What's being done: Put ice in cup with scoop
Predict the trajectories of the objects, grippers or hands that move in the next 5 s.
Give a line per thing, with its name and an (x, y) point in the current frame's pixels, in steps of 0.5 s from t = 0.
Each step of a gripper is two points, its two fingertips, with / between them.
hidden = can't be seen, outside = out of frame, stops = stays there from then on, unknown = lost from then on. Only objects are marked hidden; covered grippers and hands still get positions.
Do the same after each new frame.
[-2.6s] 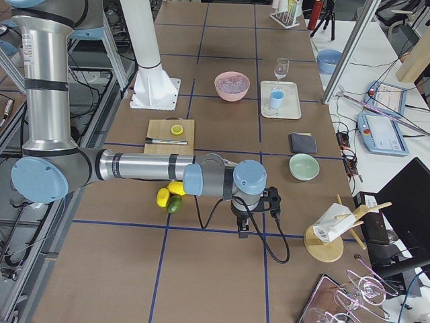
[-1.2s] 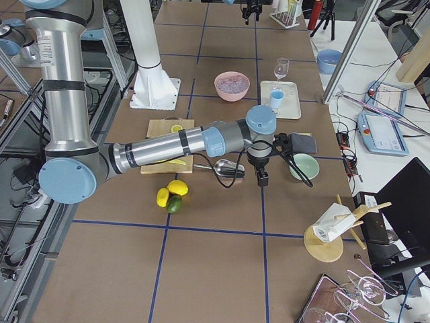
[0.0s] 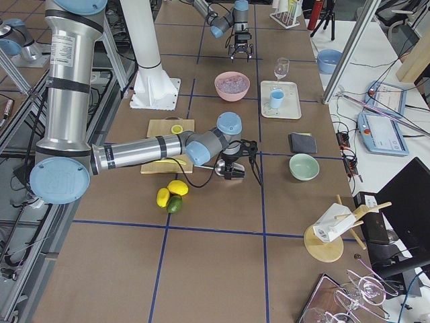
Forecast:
metal scoop: (226, 169) (226, 169) (226, 169) (226, 169) (229, 166) (232, 161) (238, 151) (248, 134) (257, 118) (256, 113) (256, 108)
robot's right gripper: (232, 160)/(230, 177) (219, 156)/(216, 173) (211, 158)/(208, 174) (208, 161)/(205, 176) (205, 165)/(204, 176) (205, 167)/(204, 171) (220, 147)/(220, 151) (238, 138)/(241, 141) (242, 137)/(246, 139) (240, 135)/(244, 137) (244, 127)/(247, 129)

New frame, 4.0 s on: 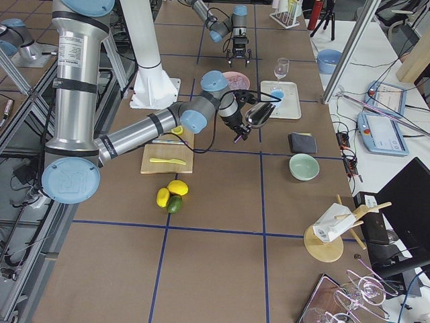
metal scoop: (257, 118) (256, 113) (256, 108) (253, 102) (249, 96) (244, 89) (238, 85) (234, 83) (232, 83) stops
robot's left gripper: (245, 68)/(232, 68) (246, 68)/(232, 68) (245, 69)/(232, 69) (246, 69)/(232, 69) (242, 72)/(228, 71) (240, 74)/(226, 73) stops
robot's right gripper: (242, 137)/(246, 139) (240, 135)/(244, 137) (244, 127)/(247, 129) (240, 112)/(244, 112) (236, 100)/(240, 100) (235, 98)/(239, 97) (232, 93)/(236, 93) (229, 88)/(233, 88) stops

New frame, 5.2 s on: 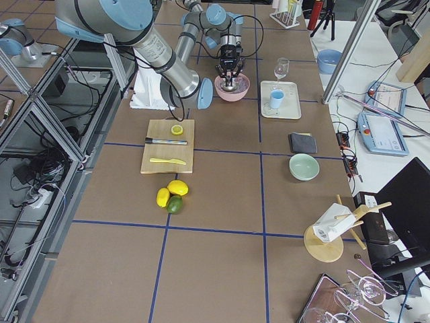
robot's right gripper: (227, 87)/(231, 87) (225, 89)/(229, 89) (226, 89)/(230, 89) (227, 90)/(231, 90) (227, 90)/(232, 90) (229, 93)/(233, 93) (230, 95)/(233, 95) (229, 97)/(233, 97) stops

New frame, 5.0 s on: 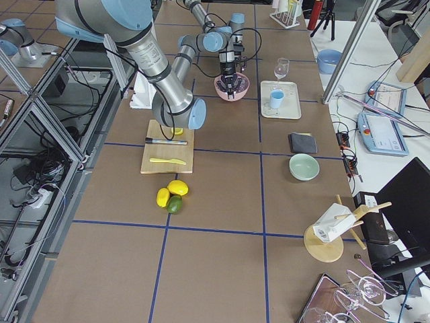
metal scoop: (230, 86) (230, 88) (229, 89) (230, 89) (234, 88) (249, 83) (263, 79) (279, 80) (282, 82) (282, 84) (282, 86)
robot's left gripper: (240, 75)/(226, 75) (240, 75)/(227, 75) (241, 75)/(227, 74) (241, 75)/(227, 74) (241, 74)/(228, 74) (244, 72)/(231, 72) (255, 58)/(242, 60) (263, 44)/(250, 47) (266, 31)/(254, 36) (268, 25)/(255, 30) (268, 23)/(256, 29)
robot's right gripper: (229, 99)/(233, 99) (228, 100)/(232, 100) (228, 104)/(231, 103) (227, 106)/(231, 105) (229, 103)/(233, 103) (237, 97)/(241, 97) (252, 95)/(256, 96) (264, 100)/(268, 101) (271, 103)/(274, 104) (269, 101)/(273, 102) (268, 97)/(272, 97)

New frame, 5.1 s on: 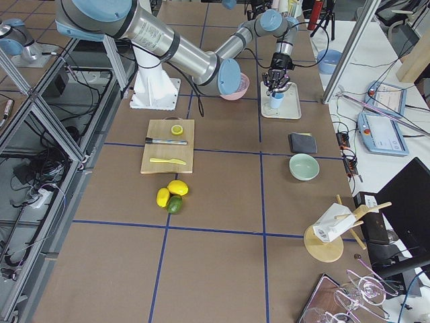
metal scoop: (282, 87) (276, 91) (276, 91) (276, 89) (277, 88) (284, 92) (276, 110) (264, 133) (251, 156) (241, 164) (233, 167)
robot's left gripper: (268, 23)/(256, 29) (268, 22)/(256, 28) (268, 22)/(255, 28) (268, 22)/(255, 28) (268, 22)/(255, 28) (268, 23)/(256, 28) (266, 22)/(255, 27) (263, 11)/(255, 17) (258, 4)/(252, 11) stops
robot's right gripper: (268, 97)/(272, 97) (262, 100)/(266, 100) (262, 97)/(266, 98) (263, 97)/(267, 97) (264, 95)/(269, 96) (267, 102)/(271, 103) (260, 128)/(263, 130) (240, 146)/(242, 149) (224, 168)/(225, 172) (209, 175)/(209, 179) (205, 169)/(205, 173)

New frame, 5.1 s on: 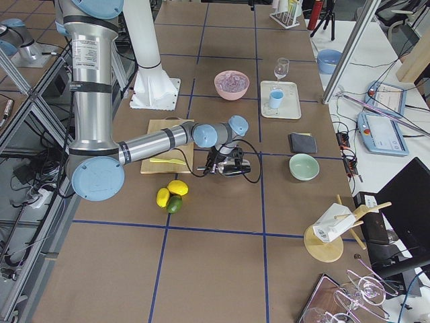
robot's left gripper: (258, 4)/(252, 11) (259, 4)/(253, 11) (259, 4)/(252, 11) (256, 1)/(251, 8) outside outside outside stops
robot's right gripper: (205, 170)/(205, 173) (207, 169)/(207, 176) (225, 163)/(223, 179) (246, 167)/(249, 186) (246, 188)/(250, 209) (247, 196)/(252, 218) (249, 195)/(254, 218) (249, 197)/(253, 221) (247, 203)/(250, 227) (246, 206)/(248, 231) (238, 211)/(238, 236)

